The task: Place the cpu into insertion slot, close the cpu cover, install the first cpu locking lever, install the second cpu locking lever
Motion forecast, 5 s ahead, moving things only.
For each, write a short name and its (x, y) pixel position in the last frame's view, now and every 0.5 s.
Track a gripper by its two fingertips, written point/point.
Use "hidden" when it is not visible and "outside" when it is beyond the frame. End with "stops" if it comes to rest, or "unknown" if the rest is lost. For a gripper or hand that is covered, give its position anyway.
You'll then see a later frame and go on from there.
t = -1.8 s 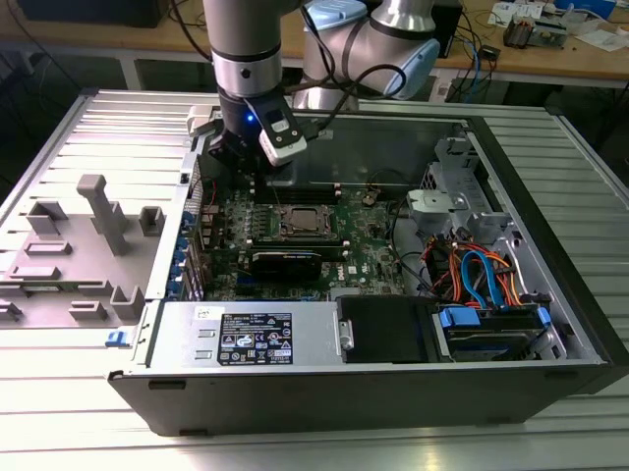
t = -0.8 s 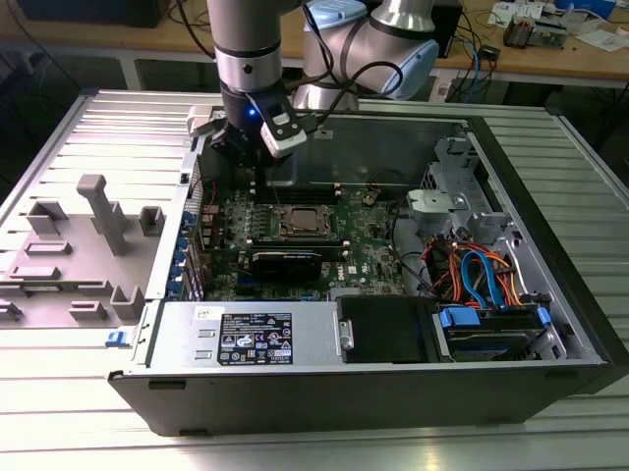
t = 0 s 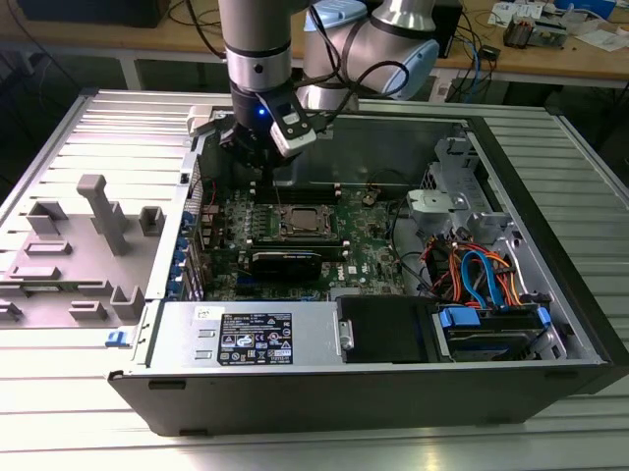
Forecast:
metal cpu locking lever: (277, 193) (284, 192) (296, 195) stops
gripper: (267, 183)/(267, 183) (280, 184)/(279, 184) (283, 185)/(282, 185) (283, 185)/(282, 185) (283, 186)/(283, 186) (286, 187)/(285, 188) (290, 190)/(290, 190) stops

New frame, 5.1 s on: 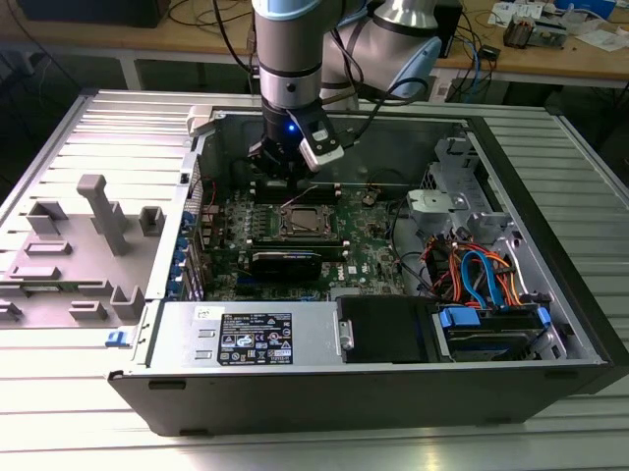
gripper: (292, 193)/(291, 193) (292, 195)/(292, 195) (293, 195)/(293, 195) (306, 198)/(305, 198) (307, 199)/(307, 199) (310, 200)/(309, 200) stops

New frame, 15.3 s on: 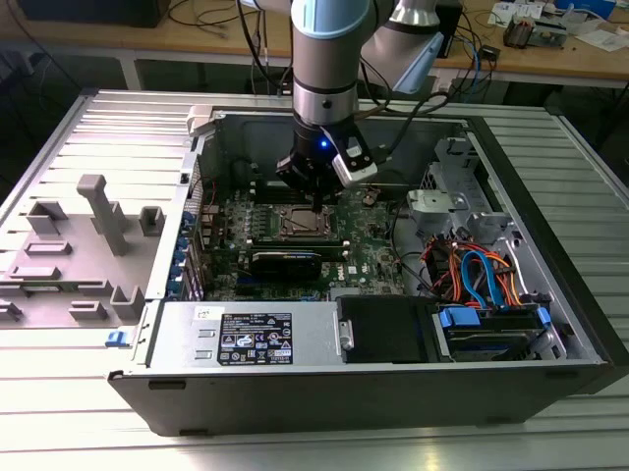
gripper: (317, 208)/(316, 208) (317, 208)/(317, 208) (317, 208)/(317, 208) (317, 208)/(316, 208) (317, 210)/(317, 210) (318, 216)/(317, 216) stops

